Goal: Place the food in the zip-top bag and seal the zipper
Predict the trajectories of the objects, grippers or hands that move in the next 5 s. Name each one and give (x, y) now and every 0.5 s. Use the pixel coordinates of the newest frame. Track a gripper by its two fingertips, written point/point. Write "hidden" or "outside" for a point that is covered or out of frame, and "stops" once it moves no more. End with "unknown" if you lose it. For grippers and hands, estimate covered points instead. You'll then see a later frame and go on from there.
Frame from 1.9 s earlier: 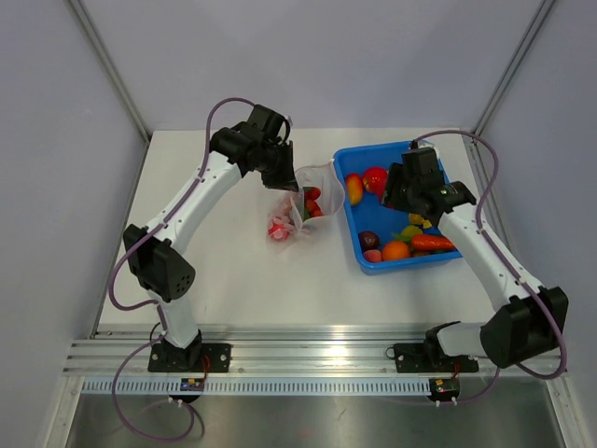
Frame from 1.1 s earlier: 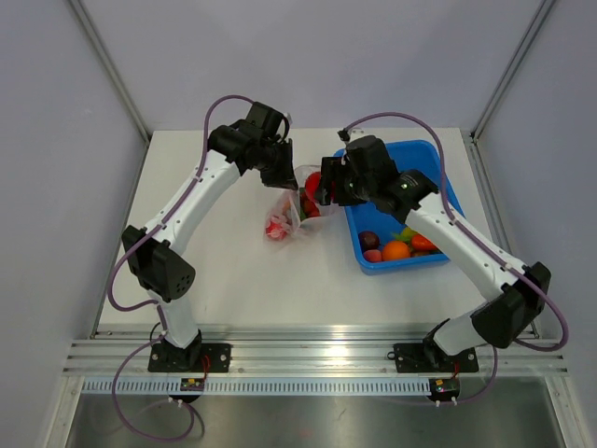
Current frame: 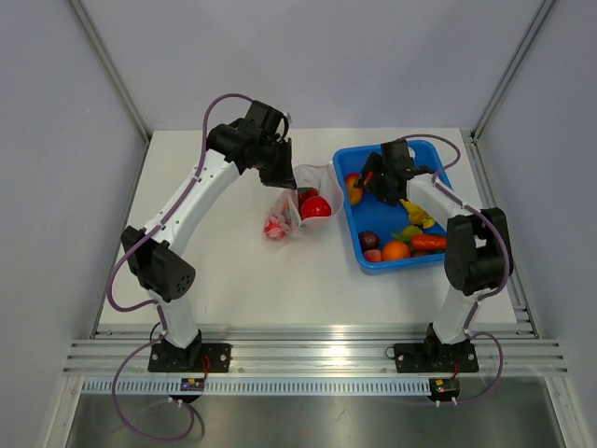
clear zip-top bag: (302, 203) (301, 203) (301, 203) (300, 203) (298, 203) (298, 203) (296, 200) (299, 190) (303, 192) stops
large red fruit: (315, 209) (314, 210) (314, 210) (313, 211) (312, 213) (307, 219) (303, 220) (302, 210) stops
red-yellow mango: (354, 189) (356, 187) (370, 165) (362, 161) (322, 186) (308, 194) (304, 195) (302, 185) (316, 195) stops
robot's left gripper: (296, 186)/(296, 186) (294, 186)/(294, 186) (294, 186)/(294, 186) (294, 188)/(294, 188) (294, 187)/(294, 187) (295, 184)/(295, 184) (295, 183)/(295, 183) (278, 155)/(278, 155) (287, 183)/(287, 183) stops
robot's right gripper: (356, 186)/(378, 199) (350, 191)/(361, 198) (363, 172)/(375, 178) (350, 181)/(365, 183) (311, 195)/(329, 194) (324, 184)/(350, 183) (334, 207)/(335, 207) (329, 169)/(329, 169) (358, 185)/(387, 187) (394, 233)/(414, 237) (384, 241)/(400, 243)

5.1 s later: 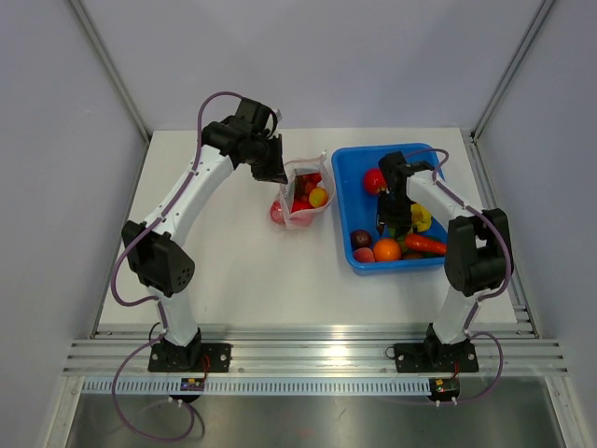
orange: (386, 251) (386, 251) hidden hidden (377, 199) (376, 199) (375, 196) (375, 196) (375, 195) (376, 190) hidden
dark purple plum: (361, 240) (360, 236) (357, 226) (356, 217) (360, 214) (357, 216) (357, 216) (358, 216) (359, 216) (360, 211) (360, 211)
pink peach: (364, 257) (363, 255) (361, 251) (360, 248) (361, 248) (362, 248) (364, 247) (364, 247) (365, 246) (367, 240) (367, 240)
carrot with green top: (424, 243) (424, 242) (421, 240) (415, 238) (402, 237) (397, 235) (394, 229) (393, 227) (394, 227) (394, 220) (392, 218)
yellow banana bunch: (413, 204) (412, 203) (410, 198) (409, 196) (409, 201) (409, 202) (410, 202) (410, 201) (410, 198) (410, 190) (410, 190)
dark green lime: (431, 247) (430, 248) (428, 249) (427, 248) (429, 246) (430, 245) (430, 244) (430, 243) (431, 241) (432, 234) (432, 234)
brown kiwi: (413, 257) (413, 257) (411, 256) (410, 256) (410, 256) (408, 255) (403, 255) (401, 254) (404, 253) (407, 247) (407, 247)
robot's right gripper: (382, 235)/(395, 237) (380, 213)/(400, 217) (375, 258)/(394, 260) (377, 238)/(398, 242) (366, 192)/(390, 196) (378, 234)/(400, 235) (386, 233)/(387, 233) (382, 198)/(399, 200) (383, 231)/(402, 228) (381, 224)/(392, 221) (368, 223)/(385, 221)

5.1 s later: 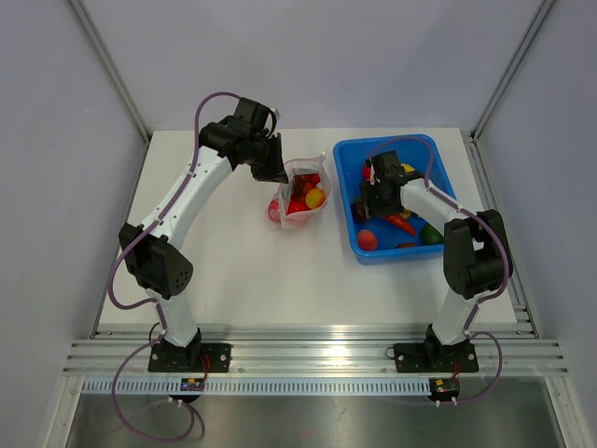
orange: hidden hidden (373, 189) (373, 189) (379, 182) (377, 171) (335, 170) (311, 183) (308, 206) (303, 207) (302, 201)
robot's left gripper: (288, 180)/(288, 180) (288, 180)/(288, 180) (288, 181)/(288, 181) (288, 181)/(288, 181) (288, 181)/(288, 181) (288, 181)/(288, 181) (293, 180)/(293, 180) (293, 175)/(293, 175) (290, 174)/(290, 174) (288, 174)/(288, 174) (287, 156)/(287, 156)
robot's right gripper: (369, 218)/(386, 214) (367, 210)/(384, 205) (368, 208)/(387, 204) (364, 187)/(391, 192) (364, 188)/(386, 192) (378, 161)/(403, 167) (325, 162)/(353, 160) (297, 179)/(326, 176) (323, 167)/(348, 165) (322, 189)/(341, 186) (324, 170)/(324, 170)

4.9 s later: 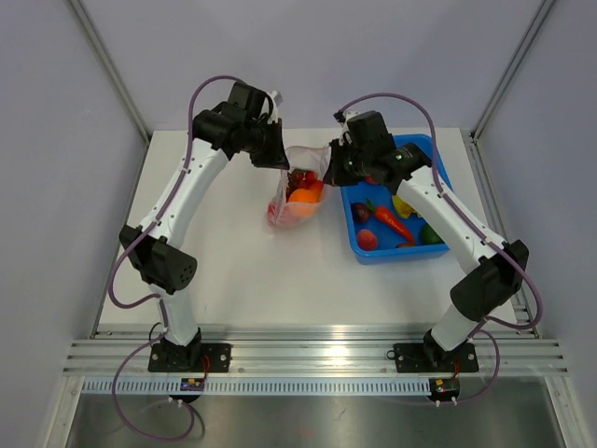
clear zip-top bag: (299, 188) (307, 188) (306, 187) (309, 187) (310, 188) (308, 189) (307, 189) (307, 189) (306, 190) (300, 198) (302, 204)
red-yellow mango: (313, 193) (324, 203) (323, 203) (323, 203) (324, 207) (321, 207) (319, 209) (319, 209) (319, 210) (314, 217) (310, 223)
orange: (302, 203) (302, 194) (303, 185) (302, 185) (308, 186) (306, 187) (305, 188) (306, 189) (306, 189) (304, 195) (306, 199)
robot's left gripper: (289, 166)/(289, 166) (251, 156)/(282, 164) (253, 181)/(278, 199) (278, 183)/(280, 185) (280, 178)/(280, 178) (274, 175)/(274, 175) (275, 174)/(275, 174) (277, 174)/(277, 174) (272, 170)/(277, 176) (295, 134)/(308, 158) (326, 157)/(334, 178)
robot's right gripper: (325, 181)/(325, 181) (317, 167)/(317, 167) (314, 166)/(314, 166) (312, 167)/(312, 167) (331, 147)/(354, 150) (361, 174)/(377, 165) (352, 159)/(360, 145) (339, 161)/(342, 152) (340, 158)/(340, 158) (330, 169)/(330, 169) (332, 180)/(332, 180)

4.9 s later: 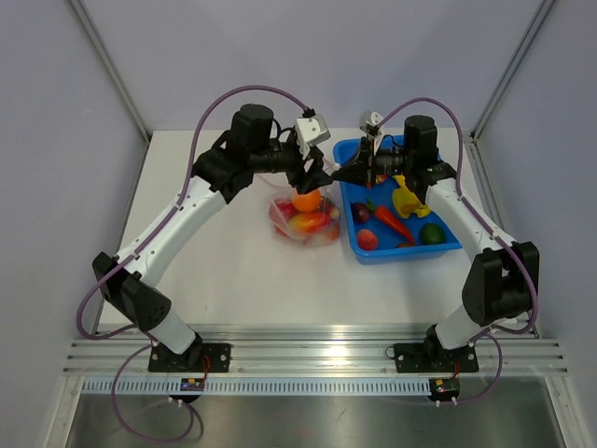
robot's left gripper: (325, 157)/(333, 180) (337, 164)/(341, 179) (341, 176)/(342, 179) (340, 177)/(341, 187) (341, 177)/(342, 187) (341, 180)/(341, 181) (331, 179)/(331, 179) (310, 180)/(310, 180) (271, 180)/(271, 180) (246, 182)/(246, 182) (240, 177)/(240, 177)
robot's right gripper: (331, 176)/(331, 176) (334, 184)/(334, 184) (334, 186)/(334, 186) (334, 188)/(334, 188) (334, 188)/(334, 188) (334, 186)/(334, 186) (333, 183)/(333, 183) (339, 174)/(339, 174) (343, 165)/(343, 165) (341, 164)/(341, 164) (335, 159)/(335, 159)

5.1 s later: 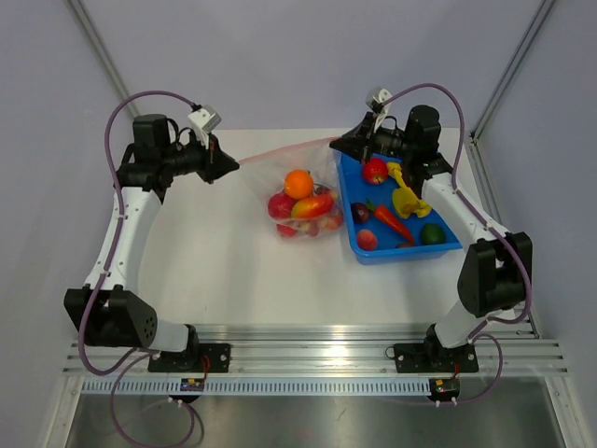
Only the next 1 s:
clear zip-top bag: (297, 188) (273, 173) (263, 223)
large red fruit: (282, 206) (252, 178) (245, 211)
red-yellow mango: (312, 206) (282, 186) (270, 228)
orange: (298, 184) (272, 165) (259, 247)
robot's left gripper: (238, 163)/(238, 164) (222, 154)/(230, 159) (198, 161)/(227, 173)
robot's right gripper: (331, 143)/(331, 143) (308, 151)/(312, 141) (328, 181)/(353, 162)

